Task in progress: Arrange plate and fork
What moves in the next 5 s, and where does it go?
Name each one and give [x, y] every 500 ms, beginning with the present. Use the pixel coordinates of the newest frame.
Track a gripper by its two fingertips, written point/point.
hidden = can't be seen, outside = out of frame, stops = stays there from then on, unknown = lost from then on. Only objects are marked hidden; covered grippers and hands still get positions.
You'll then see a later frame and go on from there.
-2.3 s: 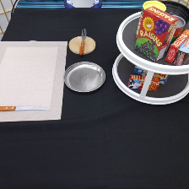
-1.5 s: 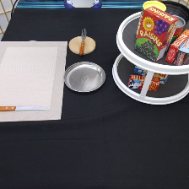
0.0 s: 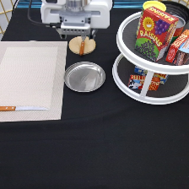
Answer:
round metal plate: [85, 77] [85, 77] [85, 77] [85, 77] [83, 76] [81, 76] [76, 74] [65, 74] [55, 73] [47, 74] [40, 76]
gripper: [66, 37]/[89, 38] [67, 53]/[88, 54] [69, 65]/[89, 66] [71, 72]/[91, 72] [74, 76]/[93, 76] [72, 77]/[91, 77] [63, 77]/[82, 77] [52, 76]/[72, 76] [43, 75]/[62, 76] [35, 75]/[54, 76] [25, 78]/[45, 80]

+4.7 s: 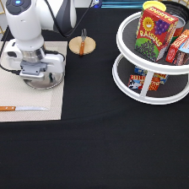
round metal plate: [44, 74] [37, 77] [33, 78] [31, 77] [29, 76] [28, 75] stops
gripper: [31, 76]/[50, 78] [23, 79]/[42, 82] [19, 79]/[38, 82] [17, 78]/[36, 81] [14, 75]/[34, 79] [12, 74]/[32, 77] [12, 69]/[33, 72] [22, 61]/[43, 63] [36, 53]/[56, 54] [51, 47]/[70, 47] [62, 41]/[81, 40]

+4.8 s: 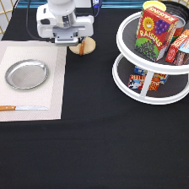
fork with wooden handle: [83, 43] [83, 43] [83, 43] [83, 43] [83, 43] [83, 43] [83, 43] [81, 43] [80, 41] [74, 34] [64, 28]
gripper: [59, 43]/[78, 43] [64, 37]/[82, 36] [69, 35]/[87, 35] [72, 39]/[90, 39] [72, 40]/[89, 40] [72, 42]/[89, 42] [73, 44]/[89, 44] [74, 44]/[83, 44] [77, 44]/[80, 44] [73, 35]/[76, 35] [60, 29]/[63, 29]

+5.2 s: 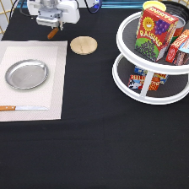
fork with wooden handle: [59, 27] [52, 28] [48, 30] [45, 35] [43, 38] [36, 39] [29, 42] [29, 45] [32, 47] [34, 48] [34, 49]
gripper: [56, 29]/[59, 29] [51, 29]/[53, 30] [47, 31]/[48, 32] [42, 36]/[43, 38] [41, 38]/[42, 40] [35, 39]/[35, 41] [26, 42]/[26, 44] [27, 45]/[27, 47] [31, 47]/[30, 49] [32, 47]/[31, 49] [29, 38]/[27, 46]

